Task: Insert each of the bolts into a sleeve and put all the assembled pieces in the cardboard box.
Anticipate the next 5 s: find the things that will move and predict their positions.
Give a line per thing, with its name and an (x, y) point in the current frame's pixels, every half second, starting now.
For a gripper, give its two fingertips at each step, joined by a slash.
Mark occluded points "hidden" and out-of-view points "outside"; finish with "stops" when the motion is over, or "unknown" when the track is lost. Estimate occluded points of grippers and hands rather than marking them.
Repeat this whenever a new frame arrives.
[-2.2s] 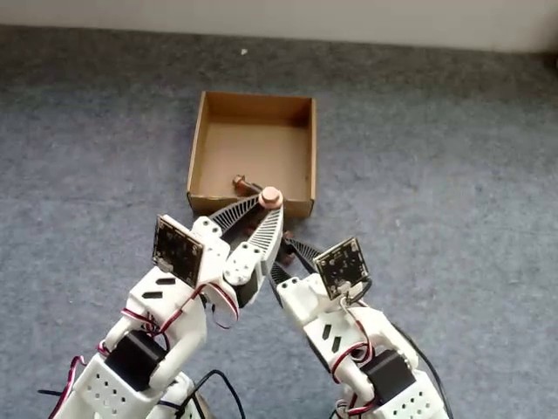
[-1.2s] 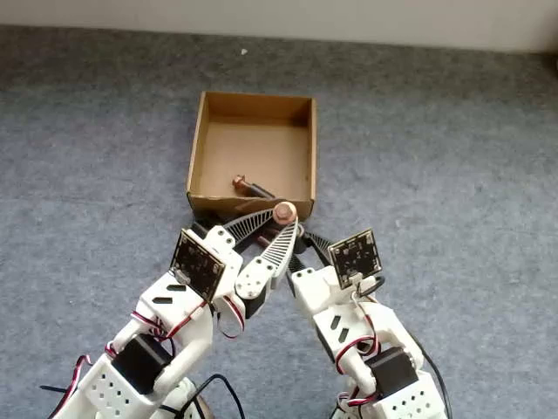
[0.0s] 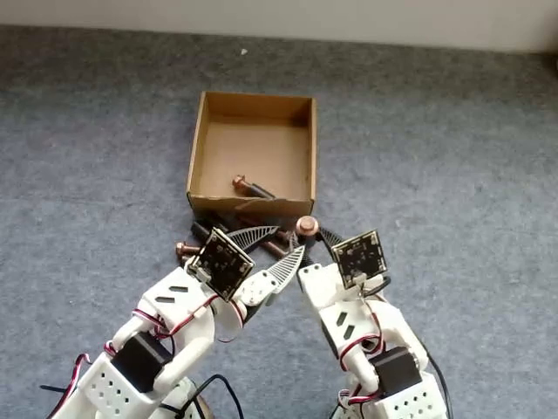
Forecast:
copper bolt: (305, 234) (317, 231) (325, 230) (312, 220) (291, 169) (287, 174) hidden hidden (298, 175) stops
black sleeve: (306, 237) (318, 235) (325, 234) (312, 226) (292, 176) (288, 181) hidden hidden (298, 187) stops
black sleeve: (204, 233) (204, 233) (204, 233) (204, 233) (204, 233) (204, 233) (204, 233) (202, 232) (200, 231) (197, 227) (192, 222)
left gripper: (279, 228)/(304, 247) (211, 228)/(232, 236) (156, 233)/(173, 231) (153, 249)/(167, 249) (153, 249)/(167, 249) (153, 249)/(167, 249) (130, 247)/(145, 247) (122, 246)/(137, 246) stops
right gripper: (294, 236)/(317, 228) (305, 233)/(329, 226) (312, 231)/(336, 225) (299, 223)/(324, 216) (280, 178)/(303, 172) (278, 185)/(299, 179) (270, 191)/(298, 181) (244, 205)/(272, 194) (214, 222)/(239, 209) (205, 229)/(226, 216) (209, 230)/(226, 219)

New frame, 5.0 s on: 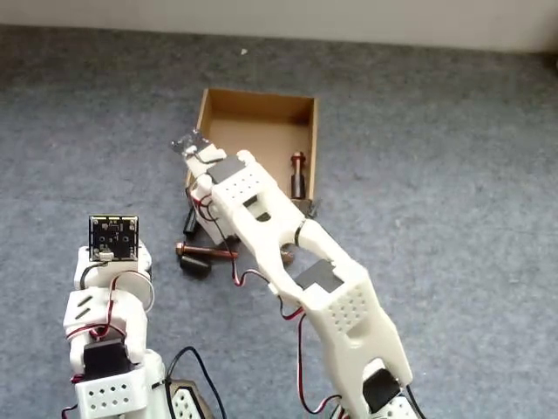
black sleeve: (195, 265) (195, 265) (195, 265) (195, 265) (195, 265) (195, 265) (195, 265) (195, 266) (192, 273) (188, 278) (184, 281)
left gripper: (118, 244)/(133, 244) (118, 244)/(133, 244) (127, 238)/(143, 238) (137, 222)/(149, 222) (141, 214)/(149, 213) (167, 221)/(178, 219) (175, 224)/(193, 215) (177, 248)/(196, 233) (178, 255)/(195, 240) (180, 253)/(194, 242) (183, 251)/(196, 242)
right gripper: (209, 230)/(226, 219) (231, 223)/(248, 213) (305, 246)/(324, 239) (324, 253)/(344, 248) (331, 249)/(351, 246) stops

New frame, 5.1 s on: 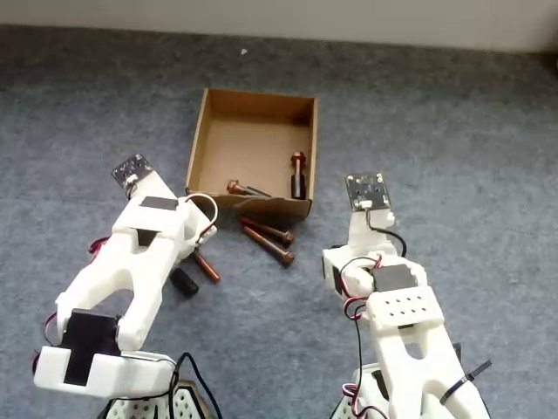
copper bolt: (200, 259) (205, 230) (197, 209) (210, 211) (229, 217) (235, 216) (247, 228) (256, 238) (266, 258) (286, 260) (310, 249)
black sleeve: hidden hidden (344, 243) (318, 251) (287, 261) (275, 266) (276, 267) (276, 268) (277, 271) (286, 261) (309, 248)
left gripper: (183, 251)/(196, 243) (185, 216)/(199, 208) (176, 194)/(192, 186) (188, 197)/(206, 188) (206, 204)/(226, 196) (212, 205)/(232, 196) (227, 213)/(246, 205) (237, 228)/(256, 220) (249, 250)/(270, 246) (254, 258)/(301, 271) (226, 247)/(272, 248)
right gripper: (332, 249)/(352, 246) (332, 249)/(352, 246) (332, 245)/(354, 242) (306, 252)/(328, 245) (275, 264)/(295, 250) (262, 269)/(283, 253) (262, 266)/(282, 251) (260, 268)/(282, 251) (263, 271)/(283, 254) (272, 261)/(293, 245) (294, 248)/(316, 235)

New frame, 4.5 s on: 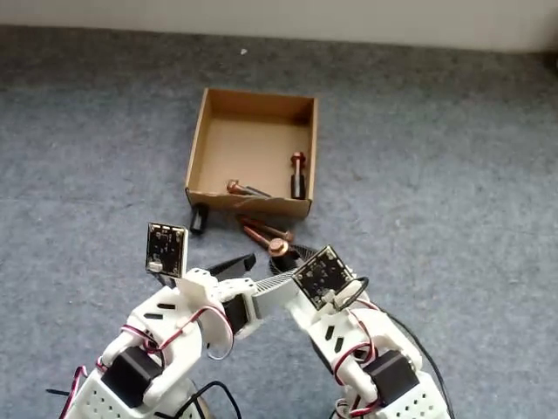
copper bolt: (286, 260) (310, 249) (322, 251) (307, 202) (280, 161) (269, 166) (269, 174) hidden (257, 181) stops
black sleeve: (286, 261) (309, 248) (320, 250) (304, 199) (278, 156) (266, 159) (265, 167) hidden (253, 177) stops
left gripper: (254, 258)/(301, 271) (226, 247)/(272, 248) (127, 243)/(139, 248) (130, 260)/(143, 264) (129, 255)/(143, 260) (129, 255)/(143, 259) (119, 253)/(133, 257) (97, 249)/(110, 253) (79, 250)/(92, 252) (73, 251)/(87, 252) (73, 251)/(87, 252)
right gripper: (272, 261)/(293, 245) (294, 248)/(316, 235) (307, 247)/(330, 237) (290, 197)/(316, 188) (265, 156)/(289, 148) (255, 162)/(279, 153) (242, 186)/(267, 174) (203, 232)/(226, 215) (173, 273)/(194, 253) (170, 284)/(191, 264) (172, 288)/(191, 271)

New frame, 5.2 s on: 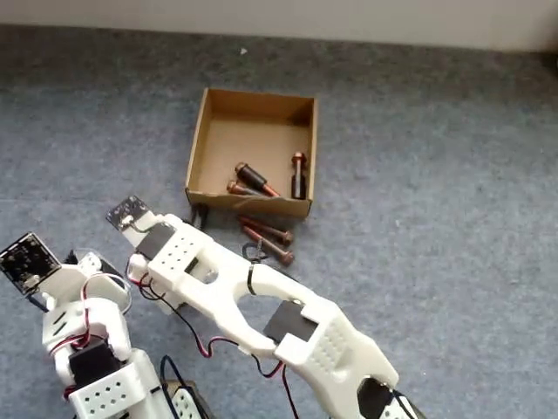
black sleeve: hidden hidden hidden hidden hidden (323, 242) (358, 230) (393, 218) (416, 210) stops
left gripper: (73, 251)/(87, 252) (73, 251)/(87, 252) (73, 251)/(87, 252) (82, 240)/(96, 242) (94, 227)/(107, 229) (106, 214)/(118, 216) (157, 219)/(164, 229) (209, 224)/(210, 241) (254, 227)/(247, 250) (267, 232)/(259, 253) (277, 239)/(268, 255)
right gripper: (174, 290)/(191, 274) (182, 270)/(198, 255) (189, 250)/(204, 236) (224, 247)/(242, 235) (267, 247)/(288, 240) (310, 248)/(334, 244) (344, 232)/(368, 234) (379, 217)/(403, 224) (402, 208)/(425, 218) stops

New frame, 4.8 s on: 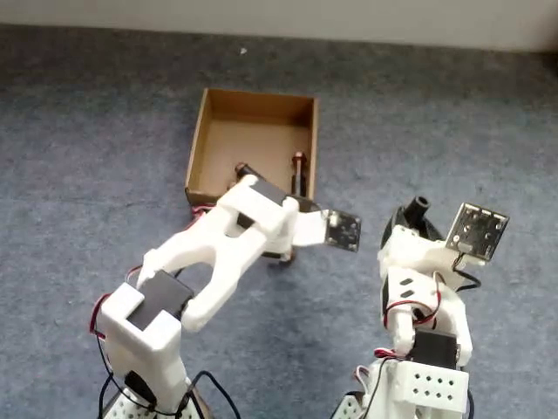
black sleeve: (416, 210) (416, 210) (403, 213) (387, 217) (371, 220) (335, 219) (276, 221) (257, 237) (260, 238) (259, 242) (261, 244)
copper bolt: (269, 245) (269, 245) hidden hidden hidden (248, 206) (233, 202) (233, 197) (226, 203) (237, 210) (252, 220)
left gripper: (276, 236)/(266, 255) (278, 243)/(270, 256) (272, 236)/(271, 246) (262, 225)/(271, 234) (253, 215)/(271, 221) (235, 200)/(258, 205) (214, 196)/(237, 189) (217, 190)/(236, 184) (210, 198)/(230, 191) (221, 203)/(242, 200) (238, 212)/(259, 213)
right gripper: (402, 208)/(425, 218) (402, 208)/(425, 218) (389, 211)/(413, 220) (372, 214)/(397, 222) (356, 218)/(381, 224) (320, 221)/(345, 221) (263, 226)/(288, 214) (244, 242)/(266, 225) (248, 244)/(269, 228) (246, 249)/(266, 230) (249, 251)/(268, 231)

